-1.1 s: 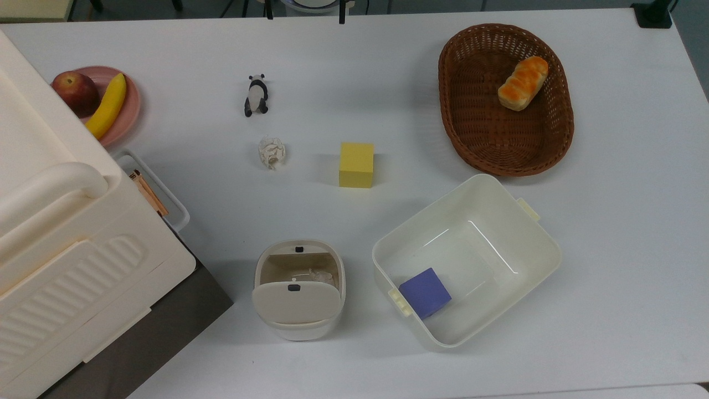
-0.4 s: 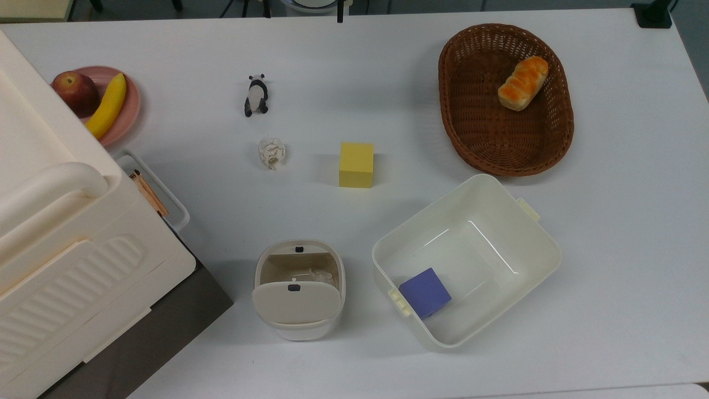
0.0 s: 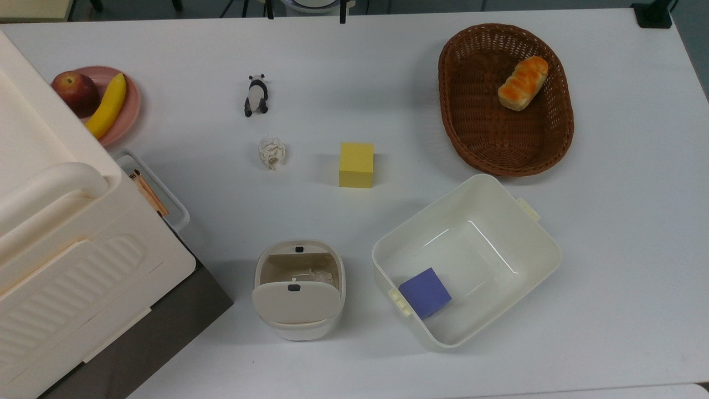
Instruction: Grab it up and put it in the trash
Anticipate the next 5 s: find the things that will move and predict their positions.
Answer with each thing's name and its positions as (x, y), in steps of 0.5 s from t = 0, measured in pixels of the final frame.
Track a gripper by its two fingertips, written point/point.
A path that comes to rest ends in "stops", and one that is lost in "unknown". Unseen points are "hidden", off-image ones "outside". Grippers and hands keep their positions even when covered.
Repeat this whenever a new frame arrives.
crumpled white paper ball: (271, 153) (271, 153) (271, 153) (271, 153) (271, 153) (271, 153) (271, 153) (265, 159) (258, 169) (275, 191) (277, 237)
gripper: (275, 15)/(340, 19) (284, 18)/(348, 23) (285, 24)/(348, 29) (274, 43)/(335, 49) (256, 79)/(308, 87) (250, 119)/(297, 128) (247, 138)/(293, 147) (252, 151)/(273, 155) (250, 169)/(262, 172) (267, 191)/(277, 192) (268, 239)/(277, 240)

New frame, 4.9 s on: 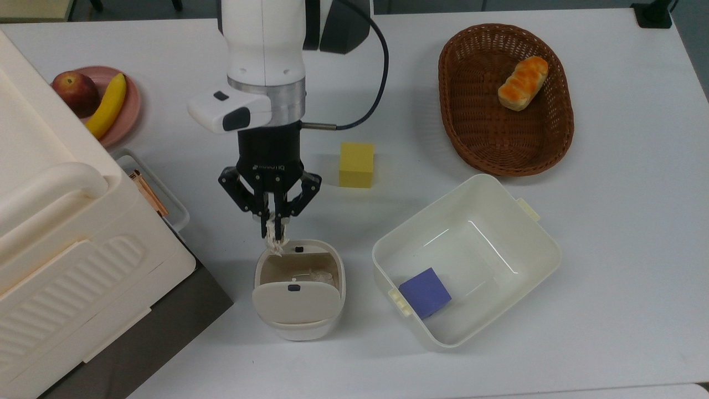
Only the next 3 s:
crumpled white paper ball: (276, 235) (285, 256) (293, 280) hidden hidden hidden hidden
gripper: (268, 234)/(277, 235) (275, 265)/(285, 266) (259, 261)/(309, 263) (246, 249)/(311, 253) (245, 149)/(308, 158) (272, 69)/(333, 79) (267, 27)/(329, 34)

